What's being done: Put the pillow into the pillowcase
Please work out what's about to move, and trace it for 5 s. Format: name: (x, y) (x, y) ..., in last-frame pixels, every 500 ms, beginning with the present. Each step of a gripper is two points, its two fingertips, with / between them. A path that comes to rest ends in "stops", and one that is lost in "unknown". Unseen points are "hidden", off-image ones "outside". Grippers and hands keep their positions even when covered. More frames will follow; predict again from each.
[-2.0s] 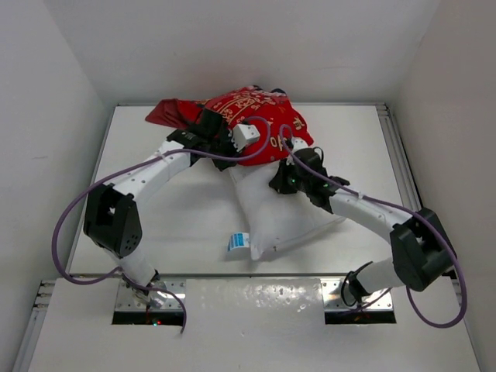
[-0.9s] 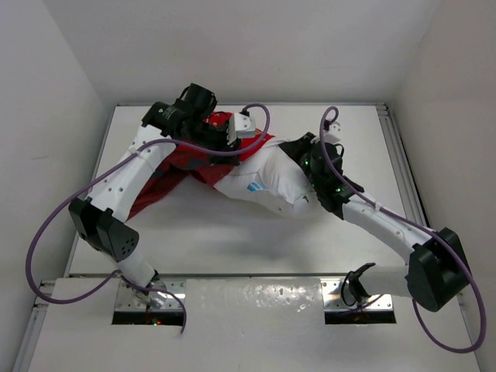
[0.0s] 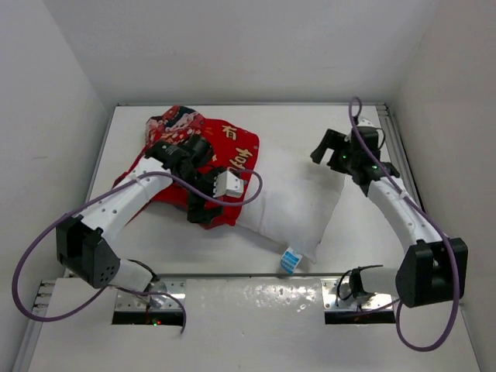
white pillow: (262, 190) (262, 190) (260, 190) (258, 182) (273, 148) (290, 128) (224, 144) (233, 163) stops
red printed pillowcase: (194, 167) (193, 168) (189, 168) (191, 164) (213, 145) (248, 143) (223, 105) (215, 107) stops
robot's left gripper: (213, 198)/(210, 224) (253, 117)/(268, 141) (260, 149)/(260, 150) (264, 139)/(265, 140) (274, 98)/(275, 100) (279, 68)/(281, 70) (171, 164)/(182, 170) (151, 159)/(172, 170) (188, 90)/(207, 107) (213, 92)/(233, 110) (228, 94)/(228, 94)
robot's right gripper: (312, 154)/(336, 163) (316, 172)/(338, 184) (321, 179)/(340, 194) (298, 180)/(299, 180) (309, 125)/(310, 125) (288, 85)/(291, 84) (194, 206)/(195, 204) (223, 245)/(231, 226) (238, 175)/(252, 164) (271, 156)/(293, 158) (257, 152)/(262, 153)

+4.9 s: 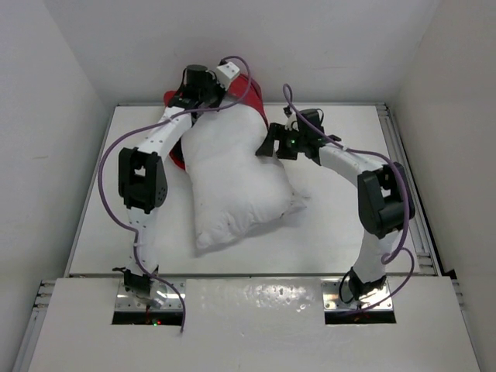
white pillow: (233, 164) (238, 166) (248, 187) (258, 192) (260, 192) (259, 192) (253, 186) (245, 164) (240, 149) (230, 156) (221, 172)
red printed pillowcase: (214, 107) (217, 112) (226, 134) (223, 139) (222, 139) (222, 139) (221, 135) (219, 124) (212, 117) (199, 121) (188, 136)
robot's left gripper: (226, 96)/(227, 96) (229, 99)/(229, 100) (249, 152)/(249, 153) (234, 188)/(234, 190) (199, 169)/(201, 171) (181, 194)/(200, 213) (198, 205)/(198, 205) (206, 150)/(206, 152) (214, 148)/(214, 149) (197, 174)/(197, 175) (178, 163)/(186, 186)
robot's right gripper: (257, 153)/(273, 155) (252, 136)/(252, 136) (266, 143)/(267, 143) (289, 162)/(299, 168) (298, 162)/(299, 162) (242, 217)/(263, 196) (248, 203)/(249, 202) (248, 137)/(249, 137) (236, 121)/(237, 122) (227, 147)/(231, 148) (246, 171)/(247, 170)

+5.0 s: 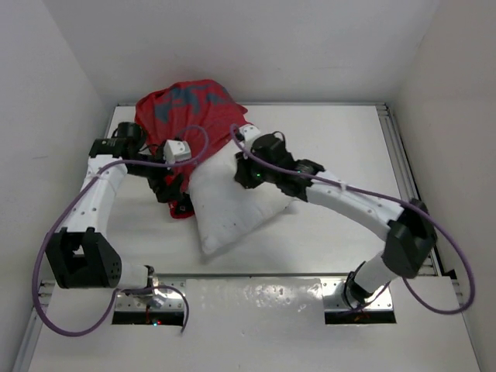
white pillow: (221, 172) (221, 172) (221, 172) (224, 171) (228, 167) (228, 170) (228, 170) (228, 170) (225, 171) (189, 178) (182, 182)
red printed pillowcase: (188, 136) (188, 136) (188, 136) (204, 131) (217, 124) (216, 128) (219, 136) (219, 136) (217, 136) (199, 141) (195, 143)
robot's left gripper: (176, 174)/(184, 198) (227, 130)/(238, 152) (234, 132)/(235, 133) (250, 119)/(251, 120) (255, 137)/(256, 138) (232, 166)/(233, 177) (181, 162)/(181, 163) (163, 173)/(184, 182) (177, 192)/(177, 192) (142, 196)/(143, 196) (141, 197)/(142, 197)
robot's right gripper: (236, 177)/(240, 174) (271, 159)/(296, 157) (254, 171)/(269, 169) (243, 158)/(244, 158) (257, 137)/(258, 137) (251, 154)/(268, 162) (279, 187)/(281, 186) (293, 156)/(307, 166) (270, 168)/(275, 170) (211, 182)/(216, 179) (238, 213)/(251, 212)

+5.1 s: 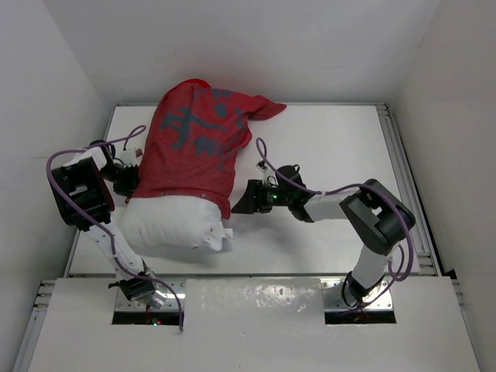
white pillow: (182, 182) (184, 182) (193, 135) (203, 81) (203, 64) (217, 58) (229, 75) (221, 81) (216, 69) (217, 42) (221, 79)
red printed pillowcase: (195, 143) (195, 143) (210, 131) (222, 117) (204, 109) (219, 104) (225, 130) (218, 142) (221, 129) (235, 89) (222, 132)
robot's left gripper: (141, 198)/(142, 198) (139, 200)/(140, 200) (125, 168)/(126, 168) (113, 85)/(114, 86) outside (70, 1)/(71, 2) (84, 16)/(86, 16) (98, 49)/(99, 51) (91, 33)/(92, 34) (77, 22)/(78, 23) (100, 51)/(101, 51)
robot's right gripper: (232, 211)/(243, 210) (222, 209)/(230, 209) (235, 162)/(235, 163) (292, 41)/(292, 42) (330, 15)/(330, 16) (344, 12)/(344, 12) (333, 26)/(333, 26) (415, 37)/(415, 36) (324, 44)/(324, 45) outside (321, 30)/(321, 31)

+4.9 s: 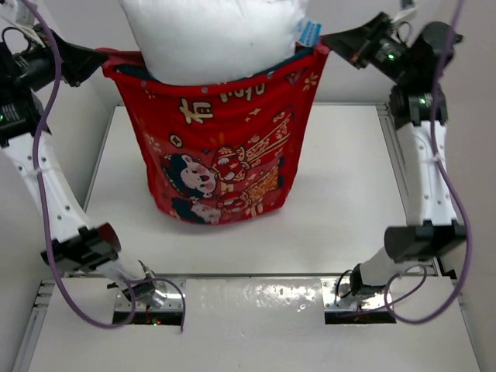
white pillow: (219, 85) (228, 61) (230, 55) (178, 69) (160, 102) (173, 122) (175, 124) (177, 126) (188, 127) (228, 122) (247, 123)
red printed pillowcase: (219, 139) (231, 111) (235, 101) (178, 115) (185, 145) (202, 154) (203, 155) (205, 157) (213, 160) (242, 169) (254, 175)
robot's left gripper: (102, 52)/(103, 53) (105, 13)/(106, 14) (121, 24)/(122, 25) (79, 16)/(80, 16) (157, 38)/(158, 39) (205, 58)/(206, 60) (208, 58)/(209, 60) (213, 61)/(214, 62) (203, 47)/(224, 74) (152, 32)/(183, 61) (137, 83)/(157, 99)
robot's right gripper: (328, 36)/(329, 36) (345, 0)/(346, 0) (359, 0)/(359, 1) outside (255, 95)/(275, 92) (200, 131)/(225, 110) (219, 130)/(243, 103) (185, 120)/(203, 99) (212, 116)/(213, 114) (271, 127)/(272, 126) (283, 147)/(284, 145)

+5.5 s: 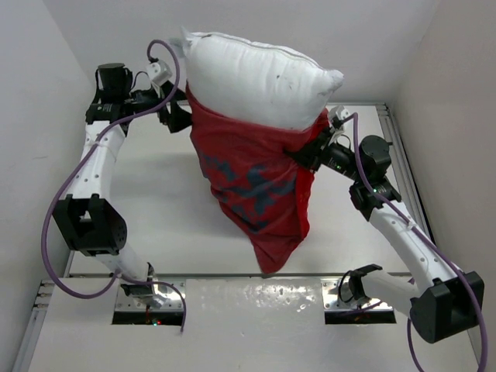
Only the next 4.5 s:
white pillow: (256, 128) (260, 120) (263, 109) (223, 42) (223, 125) (231, 177) (233, 180) (229, 170) stops
red printed pillowcase: (257, 180) (259, 177) (260, 171) (228, 102) (223, 160) (226, 179) (243, 158) (254, 136) stops
robot's left gripper: (191, 97)/(201, 120) (215, 91)/(221, 112) (225, 93)/(226, 94) (160, 12)/(162, 14) (167, 120)/(177, 150) (132, 146)/(154, 175) (138, 110)/(165, 130) (200, 163)/(214, 187) (200, 125)/(215, 149) (203, 153)/(207, 162)
robot's right gripper: (284, 148)/(284, 147) (282, 138)/(283, 137) (284, 125)/(285, 124) (261, 39)/(263, 38) (254, 168)/(255, 166) (255, 199)/(256, 198) (271, 203)/(273, 202) (283, 187)/(307, 176) (282, 179)/(303, 174) (259, 192)/(274, 192)

